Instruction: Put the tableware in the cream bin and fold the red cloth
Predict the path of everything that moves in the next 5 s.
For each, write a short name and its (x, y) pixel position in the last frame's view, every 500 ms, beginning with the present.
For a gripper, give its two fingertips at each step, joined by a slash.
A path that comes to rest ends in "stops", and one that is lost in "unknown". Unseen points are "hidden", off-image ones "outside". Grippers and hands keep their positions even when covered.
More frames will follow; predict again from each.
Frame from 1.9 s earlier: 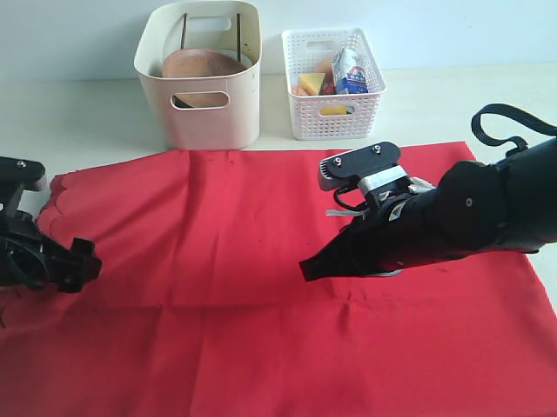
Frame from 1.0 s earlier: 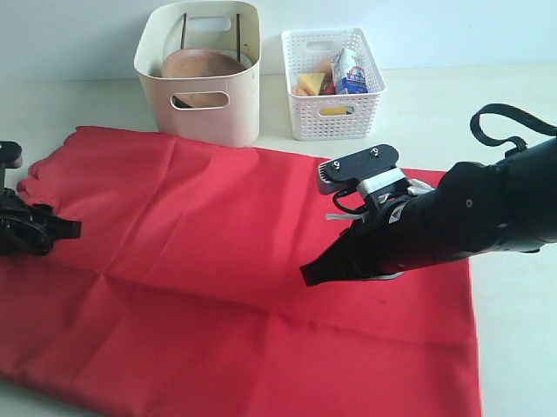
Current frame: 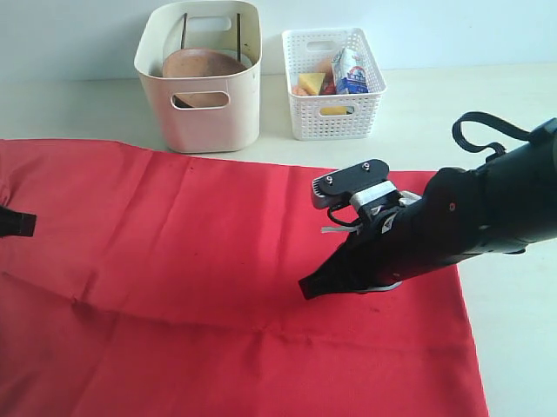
red cloth: (225, 292) (235, 295) (235, 295) (234, 294) (224, 293) (215, 292) (227, 292) (253, 292) (283, 293) stops
robot's left gripper: (92, 171)/(98, 172) (100, 211)/(108, 213) (67, 199)/(137, 216) (22, 199)/(97, 206) (61, 201)/(65, 202) (82, 207)/(85, 207) (85, 185)/(87, 186) (49, 178)/(123, 189) (57, 202)/(129, 213) (80, 197)/(149, 210) (78, 165)/(149, 180)
robot's right gripper: (338, 276)/(338, 276) (338, 277)/(338, 277) (338, 277)/(338, 277) (338, 278)/(338, 277) (338, 278)/(338, 277) (338, 280)/(338, 279) (373, 279)/(373, 279) (412, 276)/(412, 276) (460, 271)/(460, 271) stops

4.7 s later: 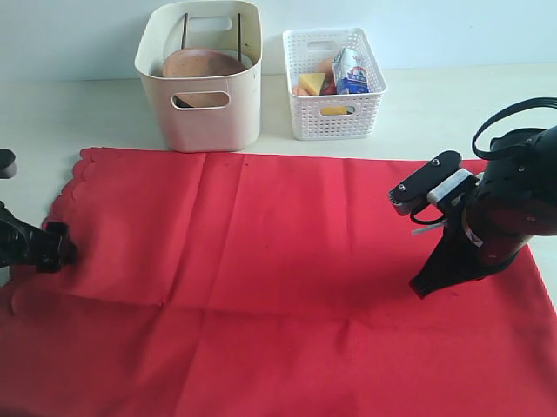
red cloth: (287, 292) (287, 292) (288, 292) (290, 293) (292, 294) (306, 299) (340, 303) (376, 307) (397, 307) (397, 304) (404, 301)
robot's left gripper: (80, 197)/(149, 211) (81, 183)/(151, 199) (89, 204)/(156, 219) (115, 206)/(167, 221) (160, 218)/(163, 219) (279, 176)/(282, 178) (431, 244)/(434, 247) (467, 277)/(470, 281) (511, 301)/(514, 305) (487, 295)/(489, 299) (536, 268)/(539, 273)
robot's right gripper: (464, 271)/(464, 271) (465, 271)/(465, 271) (465, 271)/(465, 271) (466, 272)/(466, 272) (464, 272)/(464, 272) (402, 271)/(402, 271) (444, 259)/(445, 259) (532, 217)/(533, 217) (551, 246)/(552, 246) outside outside

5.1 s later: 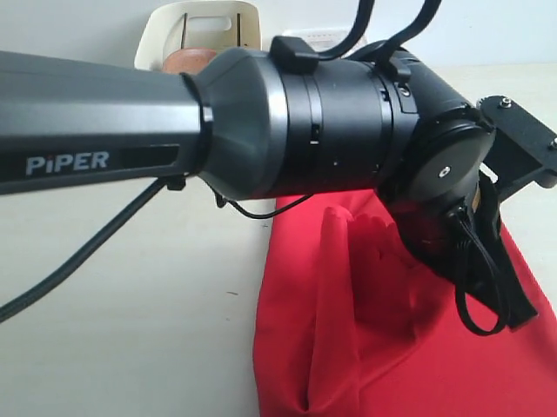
red cloth: (406, 301) (421, 298) (431, 296) stops
robot's left gripper: (541, 268)/(544, 272) outside outside (476, 241)/(477, 243) (436, 272)/(436, 274) (409, 281)/(409, 282) (367, 249)/(367, 250) (436, 255)/(437, 256) (440, 294)/(441, 295) (431, 304)/(432, 305) (431, 304)/(432, 305)
robot's right gripper: outside outside outside outside (541, 126)/(541, 126) (466, 218)/(467, 218) (458, 225)/(458, 225) (420, 249)/(421, 249) (448, 251)/(448, 251) (461, 212)/(461, 212) (426, 252)/(426, 252)

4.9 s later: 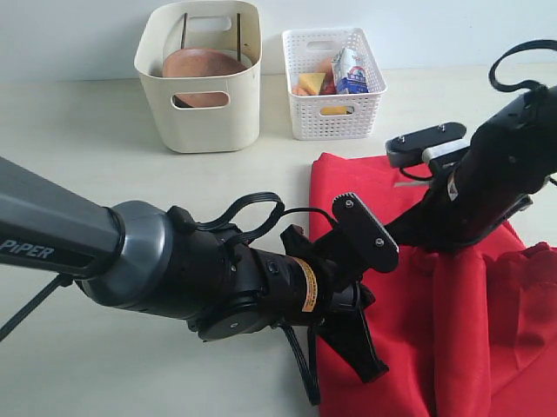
red cloth: (431, 295) (431, 295) (431, 295) (431, 295) (431, 295) (431, 295) (427, 294) (418, 292) stops
robot's left gripper: (431, 304)/(432, 305) (427, 305)/(428, 306) (427, 305)/(427, 306) (427, 305)/(427, 306) (427, 305)/(427, 306) (426, 305)/(427, 306) (421, 298)/(421, 299) (395, 269)/(396, 269) (393, 266)/(394, 266) stops
robot's right gripper: (426, 245)/(427, 245) (469, 214)/(470, 214) (487, 172)/(487, 172) (441, 239)/(442, 239) (416, 257)/(416, 257) (493, 192)/(494, 192) (445, 231)/(445, 231) (488, 275)/(489, 275) (430, 310)/(431, 310) (491, 262)/(491, 262) (494, 286)/(495, 286)

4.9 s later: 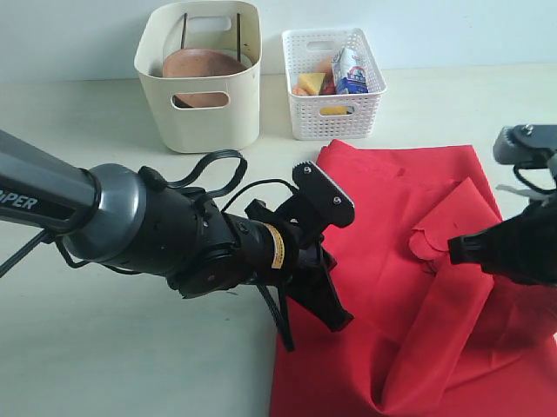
red cloth: (416, 291) (418, 291) (418, 290) (418, 289) (418, 289) (418, 288) (421, 286) (423, 284) (453, 274) (484, 264) (485, 261)
robot's left gripper: (392, 264)/(393, 265) (391, 260)/(391, 261) (401, 229)/(401, 230) (380, 217)/(381, 218) (352, 170)/(353, 171) (320, 169)/(321, 170) (316, 174)/(317, 175) (313, 178)/(314, 178) (312, 179)/(313, 179) (312, 179)/(312, 180) (307, 184)/(308, 185)
robot's right gripper: (485, 265)/(486, 265) outside (526, 199)/(526, 199) (508, 264)/(508, 265) (463, 236)/(463, 236) (470, 275)/(470, 275) outside (435, 222)/(435, 222) (447, 254)/(448, 254) (529, 231)/(529, 231) (554, 242)/(555, 243)

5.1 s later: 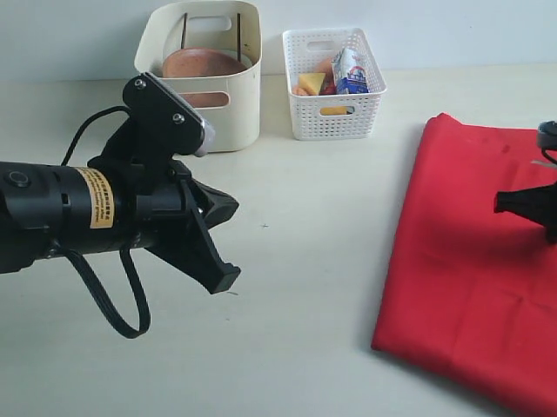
red cloth: (486, 261) (484, 181) (481, 176) (479, 169) (475, 161) (473, 156) stops
robot's left gripper: (306, 185)/(307, 185) (305, 185)/(306, 185) (303, 182)/(303, 183) (301, 184)/(301, 185) (302, 166)/(303, 167) (102, 101)/(103, 101) (88, 147)/(89, 148) outside outside stops
robot's right gripper: (552, 240)/(552, 240) (512, 164)/(512, 164) (523, 156)/(523, 156) (495, 173)/(495, 173) (494, 160)/(494, 160) outside outside outside outside outside outside

